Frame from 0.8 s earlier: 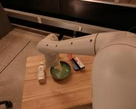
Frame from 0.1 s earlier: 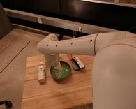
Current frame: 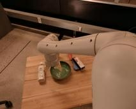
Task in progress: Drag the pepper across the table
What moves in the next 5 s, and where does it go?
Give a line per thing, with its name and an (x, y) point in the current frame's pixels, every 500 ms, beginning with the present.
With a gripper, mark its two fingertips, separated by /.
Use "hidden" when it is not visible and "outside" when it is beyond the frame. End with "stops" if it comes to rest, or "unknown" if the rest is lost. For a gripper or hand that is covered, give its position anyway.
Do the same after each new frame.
robot's right gripper: (47, 73)/(60, 71) (47, 73)/(60, 71) (47, 73)/(60, 71) (47, 73)/(60, 71) (54, 62)/(67, 61) (63, 58)/(75, 56) (68, 58)/(80, 56) (70, 53)/(81, 50) (72, 53)/(82, 51) (73, 54)/(83, 52) (70, 56)/(79, 55)

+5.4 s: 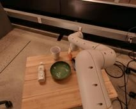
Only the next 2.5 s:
blue, black and white package: (78, 64) hidden hidden hidden hidden (80, 66)
robot's right gripper: (68, 55)/(77, 53) (66, 57)/(74, 55) (67, 57)/(72, 56) (70, 57)/(71, 56) (77, 56)/(78, 56) (83, 56)/(84, 56)

